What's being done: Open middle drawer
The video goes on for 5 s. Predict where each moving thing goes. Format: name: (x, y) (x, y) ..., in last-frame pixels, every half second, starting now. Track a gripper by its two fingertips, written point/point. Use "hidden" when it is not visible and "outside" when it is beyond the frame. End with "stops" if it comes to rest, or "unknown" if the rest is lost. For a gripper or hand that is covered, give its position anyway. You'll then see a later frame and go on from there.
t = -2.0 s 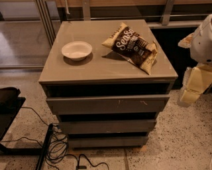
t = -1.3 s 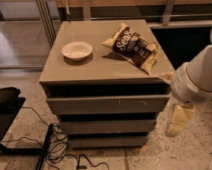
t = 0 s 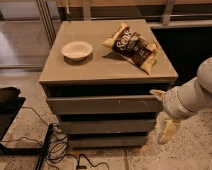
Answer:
robot gripper: (150, 91)/(161, 143) (146, 93)/(155, 141) (141, 96)/(150, 141) (137, 100)/(148, 143) (138, 105)/(148, 146) (138, 109)/(146, 149) (137, 112)/(142, 147) (135, 114)/(138, 146) (132, 114)/(133, 149) (131, 118)/(131, 152) (131, 120)/(131, 153)

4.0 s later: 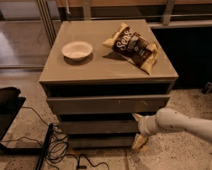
robot gripper: (132, 114)/(133, 149) (131, 118)/(131, 152) (131, 120)/(131, 153) (132, 116)/(131, 149) (131, 115)/(131, 146) (130, 115)/(129, 145) (129, 115)/(128, 143) (127, 119)/(126, 135) (127, 122)/(126, 130) (127, 123)/(126, 132) (126, 125)/(126, 133)

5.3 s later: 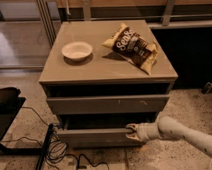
grey middle drawer: (107, 129) (107, 130) (107, 130) (107, 130) (107, 130) (107, 132) (107, 133) (107, 134) stops
robot gripper: (126, 126)/(126, 135) (127, 128)/(126, 136) (127, 128)/(126, 136) (127, 128)/(126, 137) (127, 129)/(126, 137) (127, 131)/(127, 140) (128, 134)/(127, 143) (128, 136)/(127, 145) (129, 137)/(128, 147) (130, 136)/(129, 151) (131, 130)/(131, 162)

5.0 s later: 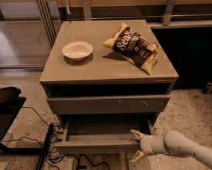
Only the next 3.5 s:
grey middle drawer: (107, 135) (107, 135) (106, 138) (106, 141) stops
robot gripper: (131, 130)/(131, 162) (132, 137)/(131, 154) (135, 145)/(135, 153) (136, 150)/(135, 159) (136, 153)/(135, 161) (136, 150)/(137, 166) (136, 148)/(139, 169) (139, 140)/(145, 169)

